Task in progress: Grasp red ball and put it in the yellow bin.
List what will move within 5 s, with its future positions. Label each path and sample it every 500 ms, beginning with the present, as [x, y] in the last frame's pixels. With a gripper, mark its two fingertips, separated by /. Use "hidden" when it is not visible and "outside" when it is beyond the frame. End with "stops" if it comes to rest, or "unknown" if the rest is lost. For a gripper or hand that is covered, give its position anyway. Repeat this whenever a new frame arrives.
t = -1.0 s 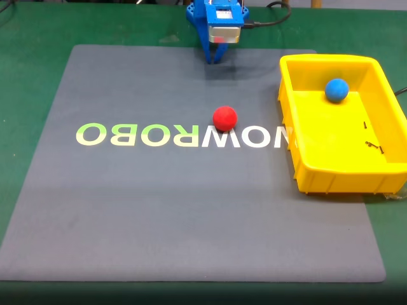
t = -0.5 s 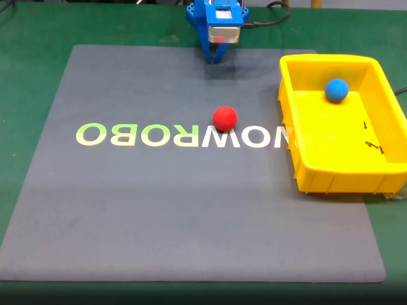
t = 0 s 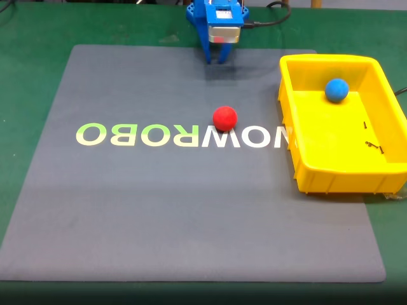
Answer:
red ball: [225, 119] [225, 119] [225, 119] [225, 119] [225, 119] [225, 119] [222, 119] [218, 120] [220, 112] [254, 72] [327, 46]
blue gripper: [209, 63]/[221, 62] [207, 57]/[255, 50] [191, 58]/[243, 58] [194, 79]/[248, 77] [192, 103]/[246, 99] [198, 121]/[247, 118] [201, 130]/[242, 127] [204, 133]/[232, 131] [210, 126]/[231, 126] [245, 86]/[266, 88] [325, 59]/[344, 58]

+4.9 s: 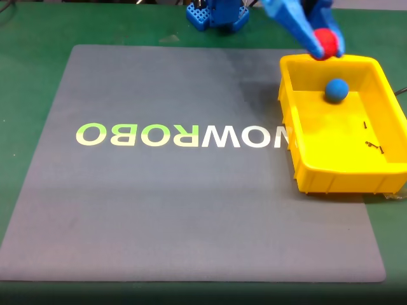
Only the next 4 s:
red ball: [323, 44] [345, 53] [357, 96] [365, 126] stops
blue gripper: [321, 57]/[340, 57] [345, 65]/[363, 63] [354, 67]/[379, 63] [350, 58]/[382, 53] outside [211, 27]/[219, 27] [208, 47]/[215, 47] [207, 62]/[213, 61] [207, 63]/[214, 62]

